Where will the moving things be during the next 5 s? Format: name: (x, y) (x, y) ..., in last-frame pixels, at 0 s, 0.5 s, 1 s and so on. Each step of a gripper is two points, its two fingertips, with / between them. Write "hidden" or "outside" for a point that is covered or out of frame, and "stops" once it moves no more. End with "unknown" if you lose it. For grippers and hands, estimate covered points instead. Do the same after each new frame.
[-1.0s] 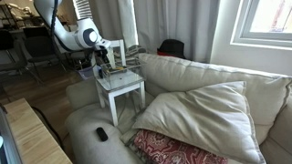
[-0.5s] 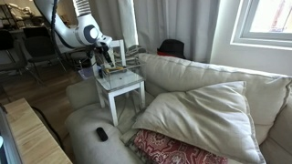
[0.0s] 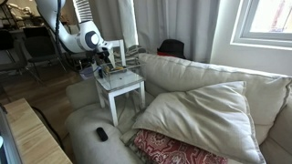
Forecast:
black and yellow flashlight: (113, 71) (113, 71) (113, 70) (114, 65) (114, 61) (113, 56) (110, 49) (109, 46) (111, 47) (111, 50) (112, 52)
gripper: (113, 71)/(110, 67) (114, 75)/(111, 70) (114, 74)/(112, 72) (115, 73)/(113, 70) (116, 66)/(114, 64) (116, 60)/(114, 57) (112, 53)/(110, 50) (112, 47)/(110, 44) (114, 52)/(112, 50) (116, 55)/(114, 54) (116, 58)/(114, 56)

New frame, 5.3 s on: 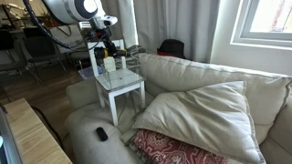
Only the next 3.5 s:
black and yellow flashlight: (112, 53) (121, 63) (123, 67) (123, 71) (123, 74) stops
gripper: (116, 58)/(113, 56) (123, 69)/(121, 67) (127, 71)/(124, 68) (125, 71)/(122, 67) (126, 65)/(122, 62) (124, 55)/(119, 51) (113, 39)/(110, 37) (105, 20)/(104, 24)

